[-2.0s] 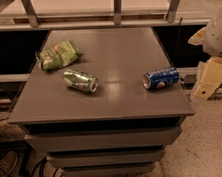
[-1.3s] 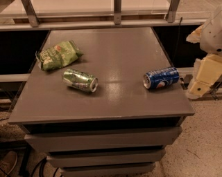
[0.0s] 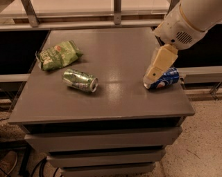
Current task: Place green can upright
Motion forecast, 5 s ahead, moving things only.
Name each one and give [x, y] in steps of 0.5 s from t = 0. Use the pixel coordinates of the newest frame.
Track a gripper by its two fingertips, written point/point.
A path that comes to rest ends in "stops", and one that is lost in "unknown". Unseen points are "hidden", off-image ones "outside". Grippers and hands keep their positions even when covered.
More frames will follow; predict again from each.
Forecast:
robot gripper: [147, 82]/[154, 33] [132, 79]/[142, 32] [121, 81]/[132, 36] [112, 85]/[123, 41] [102, 89]/[114, 46] [96, 94]/[109, 52] [91, 98]/[104, 58] [86, 103]/[100, 64] [82, 107]/[96, 69] [81, 107]/[96, 71] [81, 107]/[96, 72]

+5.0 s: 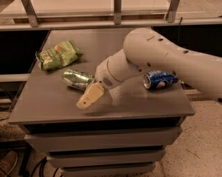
green soda can: [80, 81] [80, 81] [79, 81] [79, 81] [79, 79] [78, 78] [79, 76] [80, 75] [82, 75] [83, 74] [84, 74]
robot gripper: [81, 107]/[96, 72] [82, 101]/[91, 77] [83, 98]/[89, 80] [83, 96]/[89, 80] [84, 94]/[89, 78] [85, 91]/[90, 75] [87, 88]/[91, 73] [89, 88]/[93, 72] [91, 87]/[94, 71] [93, 86]/[95, 70] [94, 86]/[96, 69]

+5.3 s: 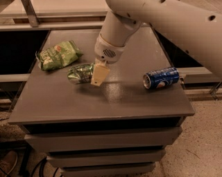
green soda can: [85, 73] [86, 74] [87, 73] [87, 72] [88, 70] [86, 71] [85, 72] stops
robot gripper: [95, 85]/[97, 68] [97, 85]/[98, 68] [99, 84]/[100, 67] [99, 81]/[100, 65] [100, 79]/[100, 63] stops

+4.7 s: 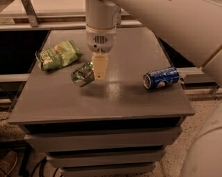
green soda can: [86, 73] [86, 73] [86, 73] [85, 74] [84, 75] [86, 78] [87, 78] [86, 75] [86, 71] [87, 73] [88, 73]
robot gripper: [100, 79]/[99, 63] [100, 79]/[99, 64] [100, 80]/[99, 64] [100, 80]/[99, 64] [100, 81]/[98, 65] [101, 82]/[99, 67] [102, 83]/[100, 67] [102, 78]/[100, 63] [102, 74]/[100, 59] [104, 74]/[101, 60] [106, 73]/[103, 58]

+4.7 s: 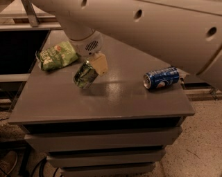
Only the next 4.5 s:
green soda can: [87, 73] [89, 73] [91, 73] [92, 72] [93, 72] stops
robot gripper: [105, 74]/[102, 59] [107, 72]/[104, 58] [108, 70]/[105, 56] [109, 68]/[106, 55] [109, 67]/[106, 54] [110, 66]/[106, 53] [109, 66]/[106, 53] [109, 65]/[106, 51] [109, 64]/[105, 46] [109, 65]/[104, 41]

